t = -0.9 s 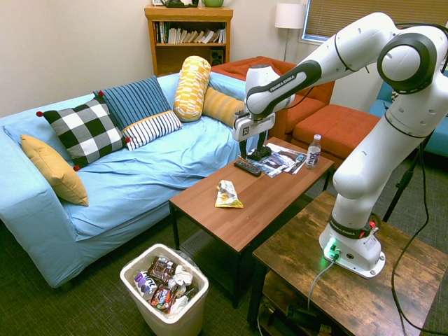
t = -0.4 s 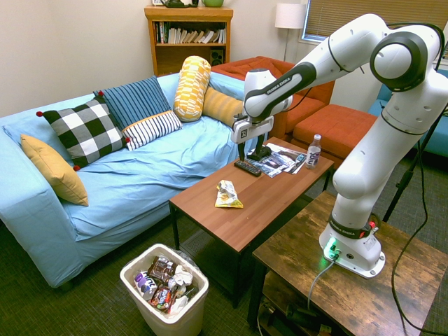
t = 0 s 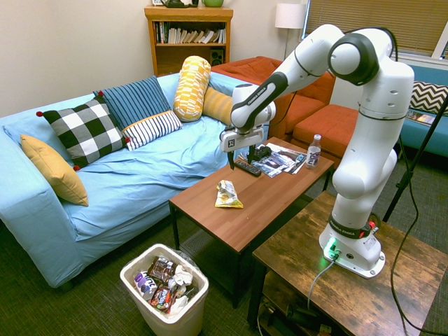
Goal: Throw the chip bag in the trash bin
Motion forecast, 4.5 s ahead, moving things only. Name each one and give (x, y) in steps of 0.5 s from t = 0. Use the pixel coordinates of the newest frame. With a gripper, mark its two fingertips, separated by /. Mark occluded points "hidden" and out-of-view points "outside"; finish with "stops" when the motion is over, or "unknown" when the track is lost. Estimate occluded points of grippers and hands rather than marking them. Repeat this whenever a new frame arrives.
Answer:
yellow and white chip bag: (228, 195) (228, 195) (228, 195) (228, 194) (230, 193) (229, 193) (214, 183) (196, 204) (179, 237) (177, 252)
black two-finger robot gripper: (232, 169)/(249, 164) (219, 183)/(236, 177) (218, 191)/(234, 186) (218, 193)/(233, 188) (221, 192)/(230, 189) (223, 191)/(226, 189) (208, 178)/(211, 176) (188, 200)/(191, 197) (168, 233)/(170, 230) (165, 248)/(167, 245)

